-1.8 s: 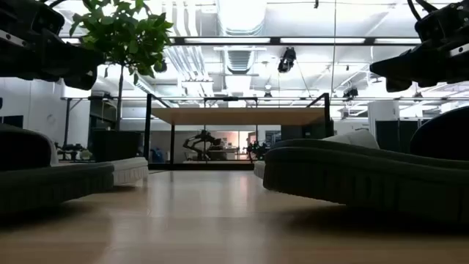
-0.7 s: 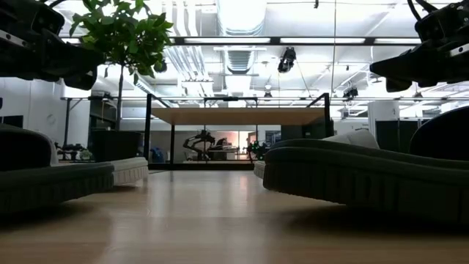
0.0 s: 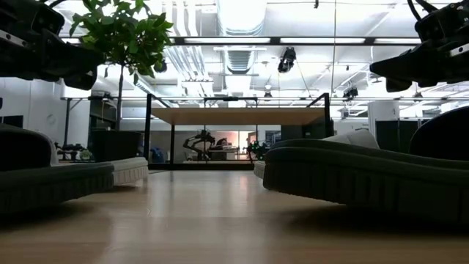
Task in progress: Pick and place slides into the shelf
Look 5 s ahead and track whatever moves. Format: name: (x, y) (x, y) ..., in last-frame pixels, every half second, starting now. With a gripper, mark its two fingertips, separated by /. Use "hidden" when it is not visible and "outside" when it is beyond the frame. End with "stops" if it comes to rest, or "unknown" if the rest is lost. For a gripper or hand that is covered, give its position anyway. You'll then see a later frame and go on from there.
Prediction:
robot's left gripper: (105, 57)/(105, 57) (105, 57)/(105, 57) (105, 57)/(105, 57) (105, 57)/(105, 57) (105, 57)/(105, 57) (105, 58)/(105, 58) (106, 57)/(106, 57) (106, 57)/(106, 57) (109, 32)/(109, 32) (127, 4)/outside outside
robot's right gripper: (371, 70)/(371, 70) (371, 70)/(371, 70) (371, 70)/(371, 70) (371, 70)/(371, 70) (371, 70)/(371, 70) (371, 70)/(371, 70) (371, 70)/(371, 70) (371, 70)/(371, 70) (373, 28)/(373, 28) outside/(363, 5) outside/(320, 11)

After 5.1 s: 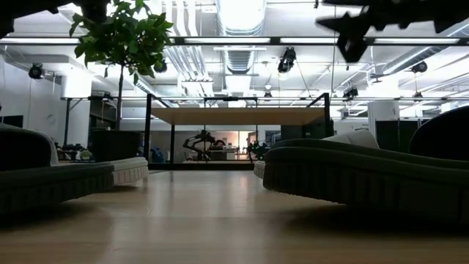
robot's right gripper: (321, 10)/(316, 26) (343, 57)/(343, 72) (364, 85)/(369, 97) (359, 116)/(367, 127) (347, 130)/(355, 141) (332, 123)/(340, 134) (336, 127)/(343, 138) (341, 131)/(348, 142) (342, 136)/(350, 148) (340, 149)/(345, 157) (340, 149)/(340, 149)

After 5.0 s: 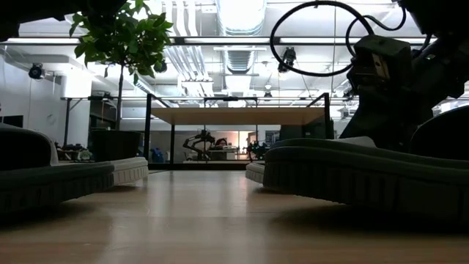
white slide sandal: (330, 161) (298, 119) (270, 68) (250, 9) (246, 1) (244, 0) (243, 0) (242, 0) (241, 0) (238, 0) (232, 0)
robot's right gripper: (340, 149)/(340, 149) (305, 84)/(305, 84) (278, 35)/(278, 35) outside outside outside outside outside outside outside outside

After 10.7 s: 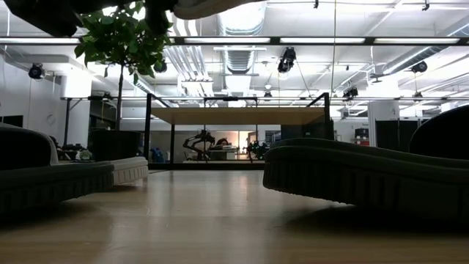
white slide sandal: (226, 0) (222, 0) (226, 0) (225, 1) (224, 2) (223, 2) (221, 1) (220, 0) (217, 0) stops
robot's right gripper: outside outside outside outside outside outside outside outside (261, 3)/outside outside outside

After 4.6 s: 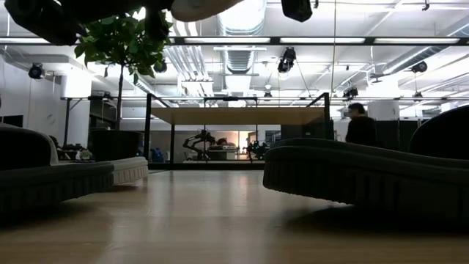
white slide sandal: (214, 0) (214, 0) (214, 0) (218, 0) (262, 0) (252, 24) (251, 40) (253, 41) (255, 45) (249, 33) (245, 25)
robot's left gripper: outside outside outside outside outside (178, 3)/(177, 0) (183, 14)/(187, 27) (196, 12)/(199, 30) (198, 4)/(201, 23) (198, 9)/(201, 26) (205, 15)/(208, 32)
robot's right gripper: outside outside outside outside outside (259, 5)/(259, 5) (249, 18)/(249, 18) (251, 17)/(251, 17) (254, 21)/(254, 21) (255, 5)/(255, 5) outside

